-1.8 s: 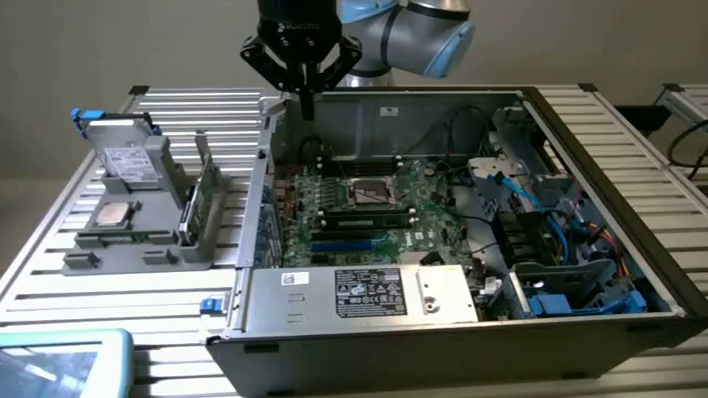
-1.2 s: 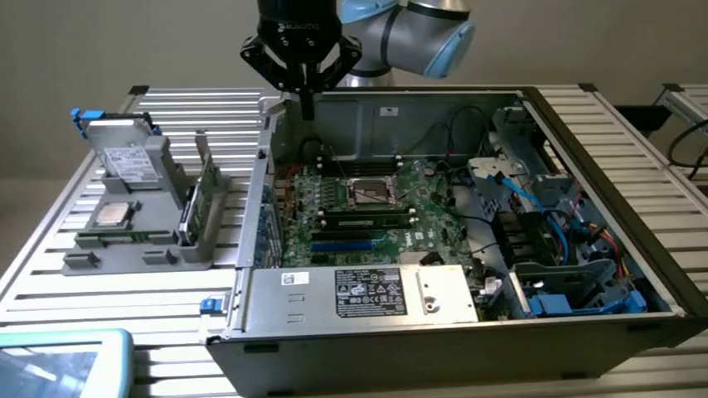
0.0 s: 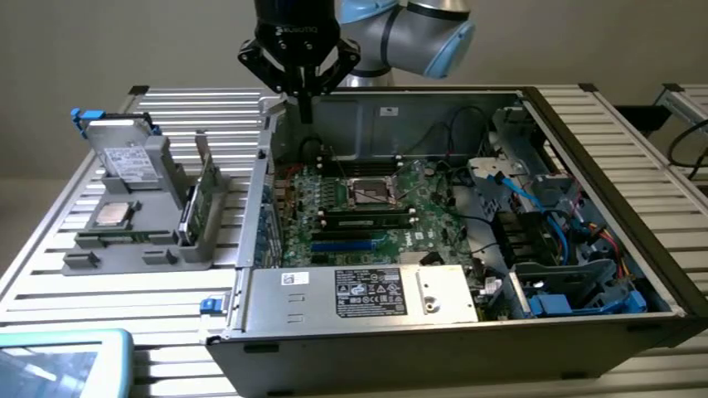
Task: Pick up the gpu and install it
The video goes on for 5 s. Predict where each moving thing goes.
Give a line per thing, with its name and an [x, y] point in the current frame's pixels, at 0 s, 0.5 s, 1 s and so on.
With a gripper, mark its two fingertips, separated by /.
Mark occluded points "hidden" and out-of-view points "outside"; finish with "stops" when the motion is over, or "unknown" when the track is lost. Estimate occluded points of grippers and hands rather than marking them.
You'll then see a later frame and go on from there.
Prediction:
gripper: [305, 118]/[305, 118] [298, 120]/[298, 120] [286, 123]/[286, 123] [271, 124]/[271, 124] [257, 126]/[256, 126] [242, 127]/[242, 127] [229, 128]/[228, 128] [215, 129]/[215, 129] [201, 131]/[200, 131] [186, 133]/[185, 133] [166, 134]/[166, 134]

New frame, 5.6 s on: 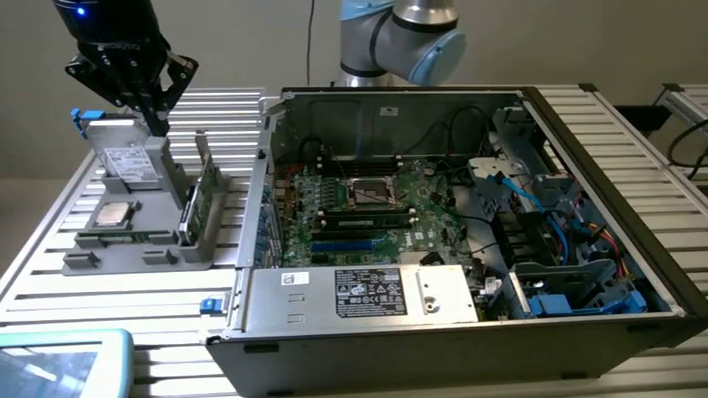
gripper: [161, 130]/[160, 130] [161, 130]/[160, 130] [161, 130]/[160, 130] [161, 130]/[160, 130] [170, 130]/[151, 129] [177, 131]/[143, 130] [178, 137]/[141, 136] [179, 143]/[142, 142] [181, 148]/[145, 147] [183, 154]/[148, 153] [186, 157]/[151, 156]

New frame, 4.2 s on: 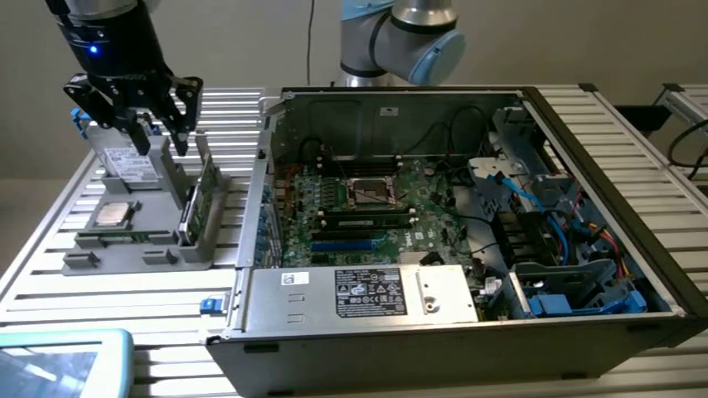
gripper: [182, 151]/[146, 149] [184, 156]/[149, 155] [187, 159]/[153, 158] [189, 164]/[155, 163] [190, 169]/[157, 168] [192, 172]/[159, 171] [193, 175]/[160, 174] [194, 180]/[162, 179] [196, 185]/[165, 184] [198, 188]/[167, 187] [200, 192]/[169, 191]

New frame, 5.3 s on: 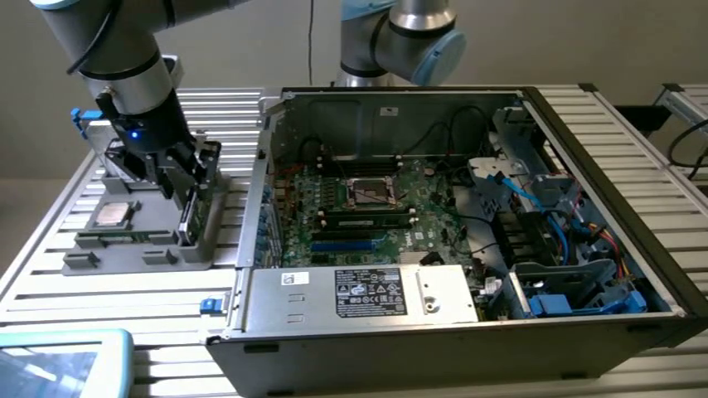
gripper: [201, 194]/[171, 193] [205, 198]/[175, 197] [207, 201]/[177, 200] [208, 202]/[179, 201] [209, 202]/[179, 201] [209, 203]/[180, 201] [208, 204]/[179, 202] [209, 204]/[180, 202] [209, 204]/[180, 202] [203, 205]/[185, 203] [200, 205]/[188, 204]

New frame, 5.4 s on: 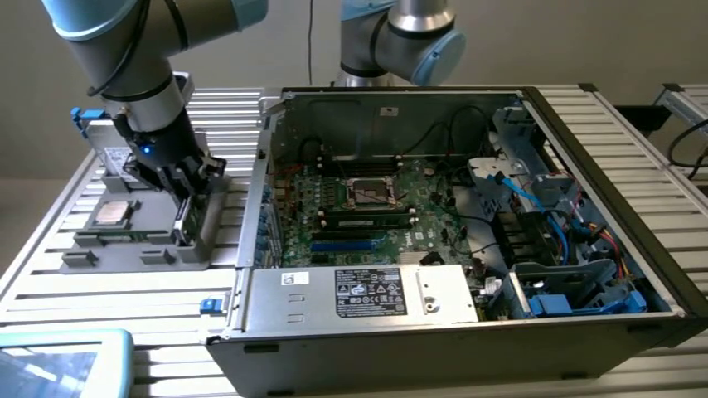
green graphics card: [195, 206] [190, 195] [185, 185] [179, 174] [174, 162] [170, 151] [170, 137] [173, 122] [181, 106] [193, 95] [208, 86]
gripper: [199, 203]/[187, 202] [195, 193]/[183, 192] [190, 182]/[178, 181] [185, 171]/[172, 170] [180, 159]/[167, 158] [175, 146]/[161, 145] [174, 132]/[160, 131] [178, 117]/[164, 116] [185, 101]/[169, 99] [197, 86]/[181, 85] [213, 77]/[197, 76]

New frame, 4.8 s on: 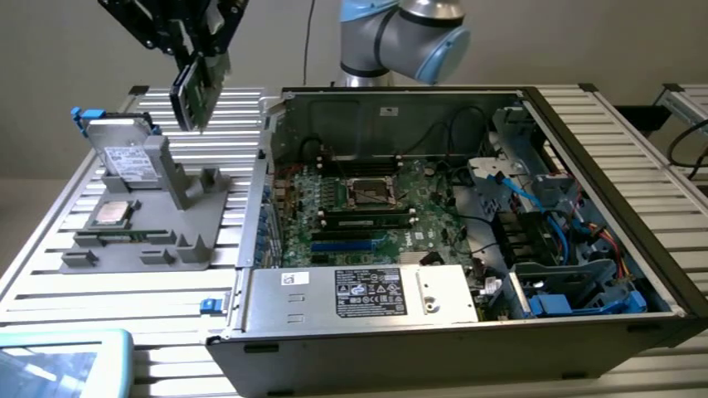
green graphics card: [200, 88] [219, 83] [238, 79] [259, 76] [278, 76] [298, 75] [319, 75] [338, 75] [356, 74] [364, 74] [365, 74]
gripper: [206, 80]/[190, 79] [225, 74]/[208, 73] [244, 71]/[228, 70] [265, 69]/[249, 68] [284, 69]/[269, 67] [305, 68]/[289, 67] [325, 68]/[309, 67] [345, 68]/[329, 67] [363, 68]/[347, 66] stops

